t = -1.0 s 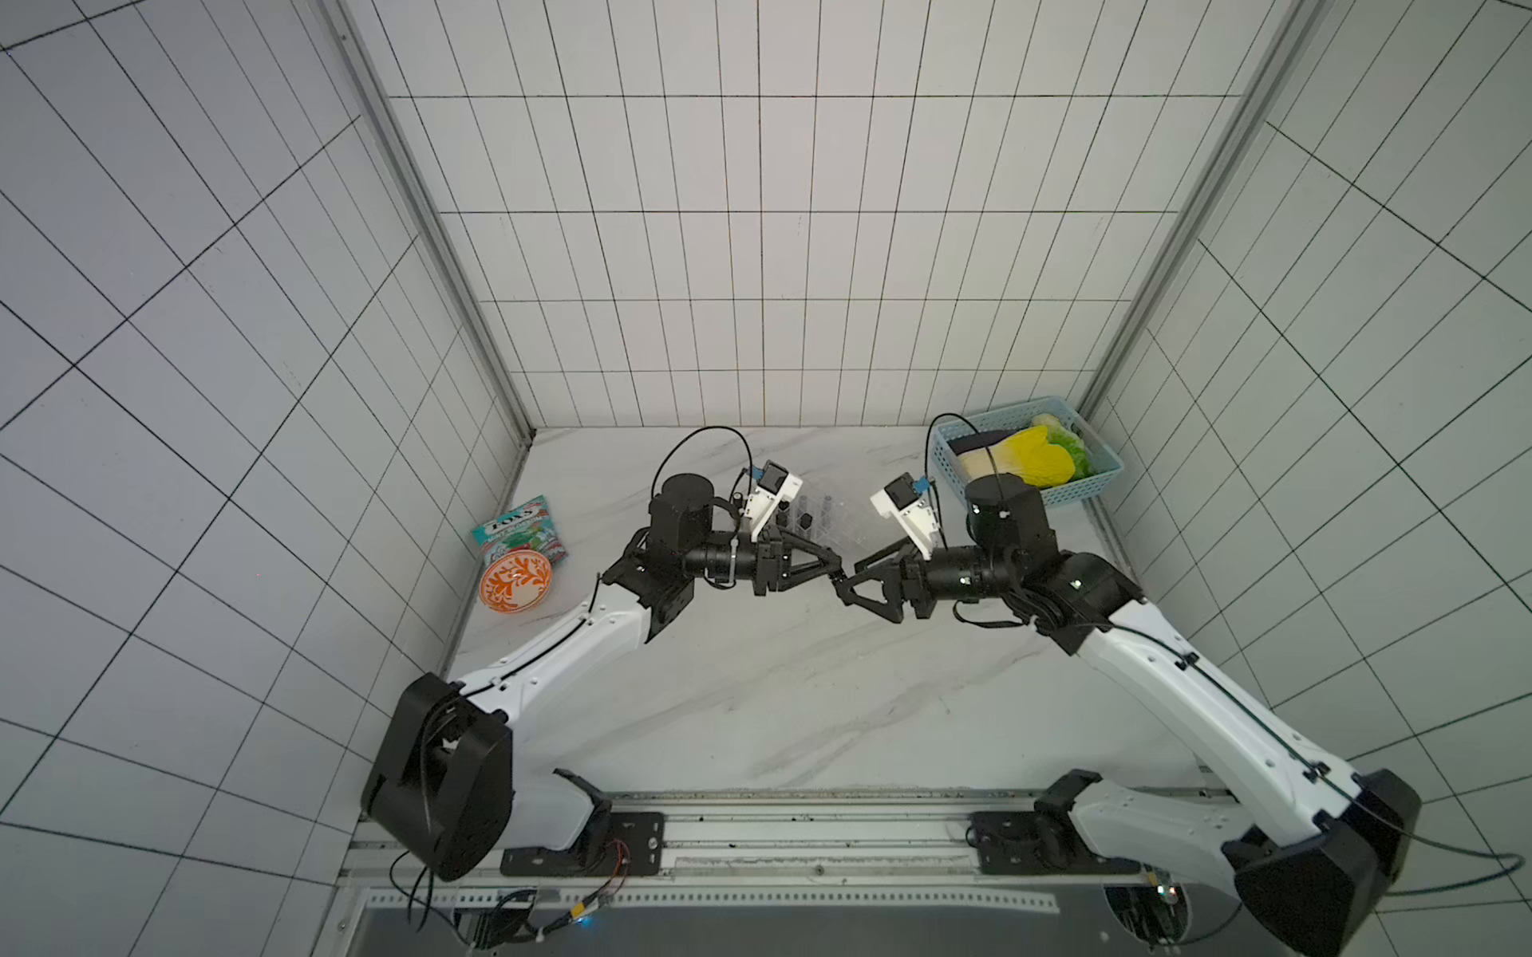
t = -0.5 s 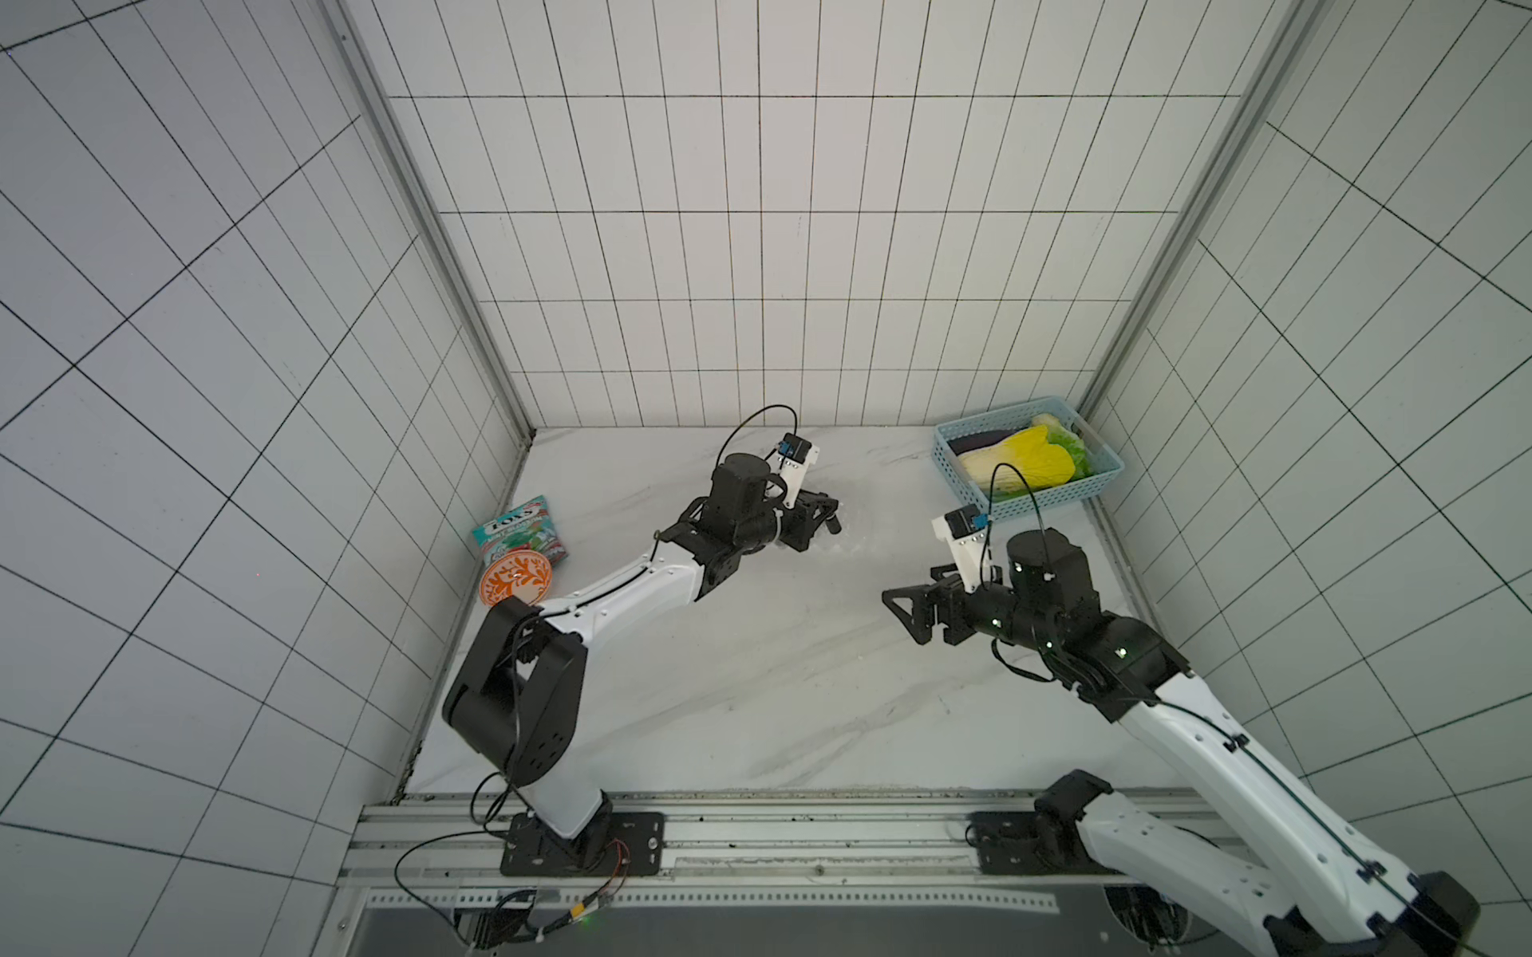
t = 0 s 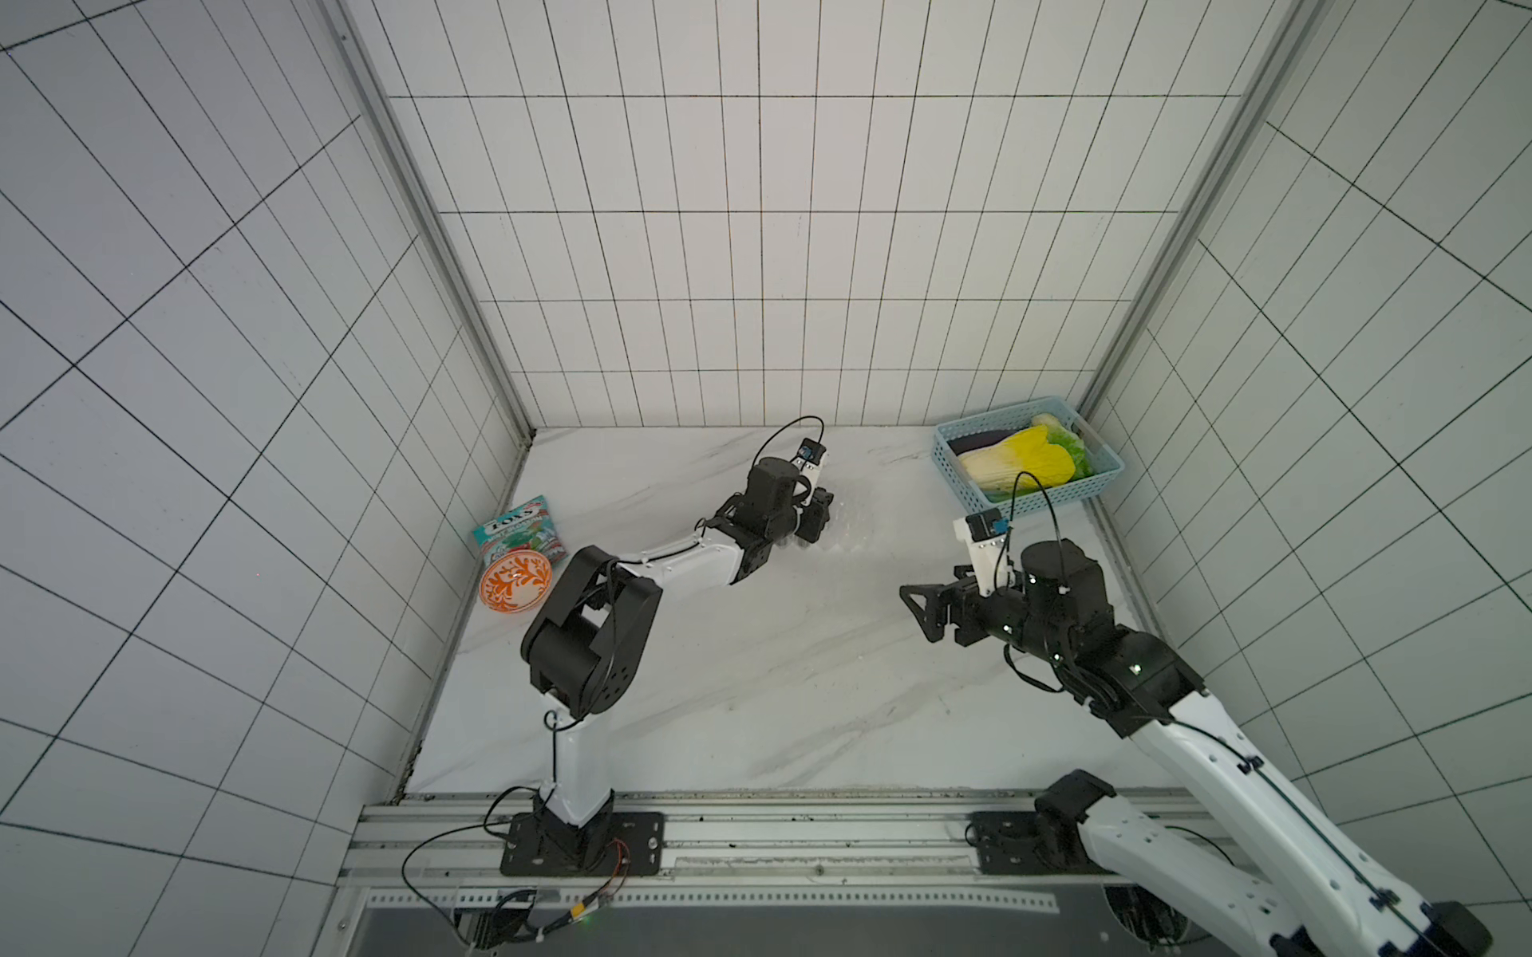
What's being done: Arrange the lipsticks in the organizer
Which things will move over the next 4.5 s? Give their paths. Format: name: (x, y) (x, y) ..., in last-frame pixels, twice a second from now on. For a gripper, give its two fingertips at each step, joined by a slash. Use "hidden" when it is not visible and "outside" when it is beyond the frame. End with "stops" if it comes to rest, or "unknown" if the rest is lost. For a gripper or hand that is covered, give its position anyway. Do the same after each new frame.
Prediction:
robot's left gripper: (820, 494)/(828, 498) (827, 495)/(835, 499) (827, 497)/(835, 501) (818, 508)/(826, 512) (797, 504)/(837, 523) (726, 488)/(779, 499) (569, 583)/(628, 567) (583, 542)/(642, 534) (586, 549)/(644, 542) (574, 538)/(631, 528)
robot's right gripper: (902, 590)/(955, 571) (903, 591)/(957, 573) (904, 593)/(957, 575) (903, 594)/(956, 575) (903, 590)/(958, 574) (932, 566)/(995, 557) (1013, 567)/(1075, 582) (1015, 551)/(1075, 564) (1016, 547)/(1077, 559) (1004, 552)/(1063, 562)

